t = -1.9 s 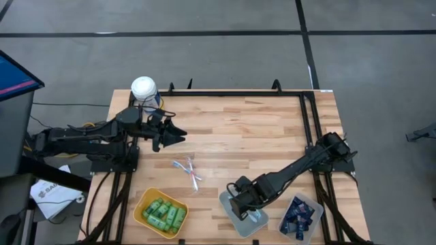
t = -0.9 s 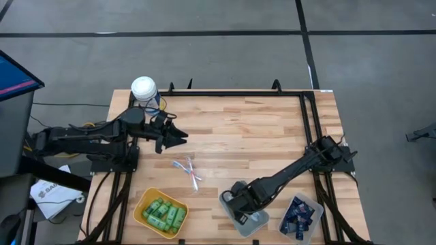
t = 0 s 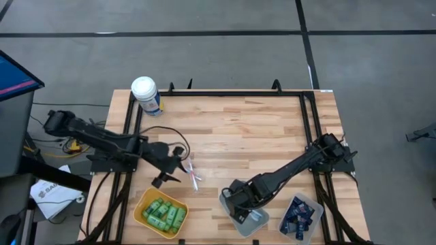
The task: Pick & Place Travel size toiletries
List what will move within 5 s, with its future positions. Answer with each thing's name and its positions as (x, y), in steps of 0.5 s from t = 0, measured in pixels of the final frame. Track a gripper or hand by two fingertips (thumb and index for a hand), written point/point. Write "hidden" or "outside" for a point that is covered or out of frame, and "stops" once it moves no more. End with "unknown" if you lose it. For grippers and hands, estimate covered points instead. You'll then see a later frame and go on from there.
red wrapped toothbrush: (193, 174) (193, 174) (192, 175) (191, 175) (192, 169) (182, 147) (180, 142) (184, 142) (188, 142) (190, 141) (211, 149)
blue wrapped toothbrush: (187, 170) (187, 170) (186, 171) (183, 175) stops
robot's left gripper: (186, 173)/(181, 181) (195, 180)/(189, 187) (198, 181)/(192, 187) (196, 182)/(194, 185) (199, 177)/(198, 178) (193, 146)/(193, 148) (182, 134)/(181, 135) (189, 133)/(188, 134) (191, 132)/(190, 133) (194, 133)/(193, 135) (198, 144)/(193, 152)
robot's right gripper: (241, 210)/(248, 200) (240, 210)/(247, 200) (239, 211)/(246, 201) (238, 211)/(245, 201) (235, 209)/(242, 200) (209, 176)/(216, 165) (186, 142)/(192, 132) (185, 147)/(190, 136) (184, 143)/(188, 134) (186, 141)/(186, 140) (207, 148)/(207, 148)

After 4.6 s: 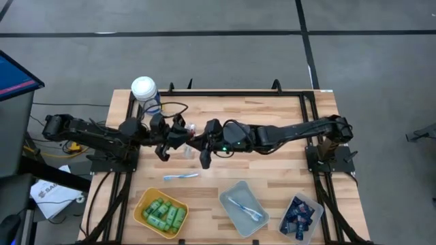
red wrapped toothbrush: (190, 141) (217, 151) (234, 199) (239, 209) (242, 215) stops
blue wrapped toothbrush: (181, 177) (181, 177) (181, 177) (181, 177) (181, 177) (181, 177) (181, 177) (181, 176) (187, 169) (189, 148) (193, 147)
robot's left gripper: (194, 133)/(193, 136) (199, 147)/(194, 156) (201, 153)/(197, 163) (201, 155)/(197, 165) (197, 159)/(194, 169) (185, 165)/(182, 177) (182, 170)/(180, 181) (182, 173)/(182, 175) (188, 168)/(188, 169) (190, 149)/(190, 150) (194, 149)/(194, 150)
robot's right gripper: (187, 141)/(187, 140) (214, 156)/(215, 155) (234, 204)/(234, 204) (242, 218)/(242, 217) (241, 219)/(243, 214) (239, 220)/(244, 211) (239, 218)/(243, 211) (238, 216)/(241, 210) (223, 187)/(226, 182) (199, 158)/(205, 148) (193, 142)/(198, 132)

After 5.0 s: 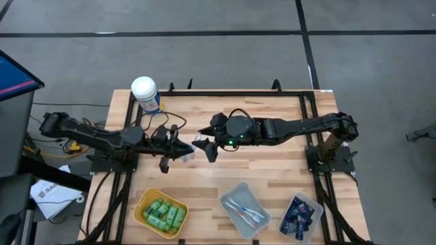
blue wrapped toothbrush: (193, 147) (195, 148) (201, 151) (216, 161) (237, 200) (245, 212) stops
robot's left gripper: (194, 149)/(194, 150) (197, 149)/(197, 150) (198, 151)/(196, 158) (198, 154)/(194, 168) (198, 155)/(195, 168) (198, 155)/(195, 168) (198, 155)/(195, 168) (195, 153)/(192, 165) (162, 127)/(158, 133) (148, 117)/(148, 117) (147, 124)/(147, 124)
robot's right gripper: (193, 142)/(198, 132) (195, 137)/(196, 136) (196, 137)/(196, 136) (210, 147)/(210, 146) (230, 184)/(230, 184) (236, 203)/(237, 202) (238, 204)/(239, 203) (237, 210)/(242, 201) (233, 171)/(233, 169) (259, 124)/(259, 124) (271, 126)/(271, 126)

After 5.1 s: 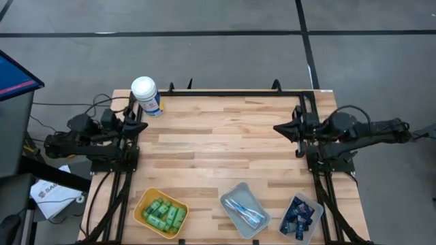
human hand: outside outside outside outside outside outside outside (1, 227)/(10, 223) (1, 225)/(13, 222) (1, 222)/(17, 221) (1, 220)/(20, 220)
robot's left gripper: (148, 124)/(148, 124) (162, 133)/(162, 133) (170, 140)/(170, 140) (172, 143)/(172, 143) stops
robot's right gripper: (273, 128)/(273, 128) (295, 126)/(295, 126) (284, 134)/(284, 134) (278, 141)/(278, 141) (275, 143)/(275, 143) stops

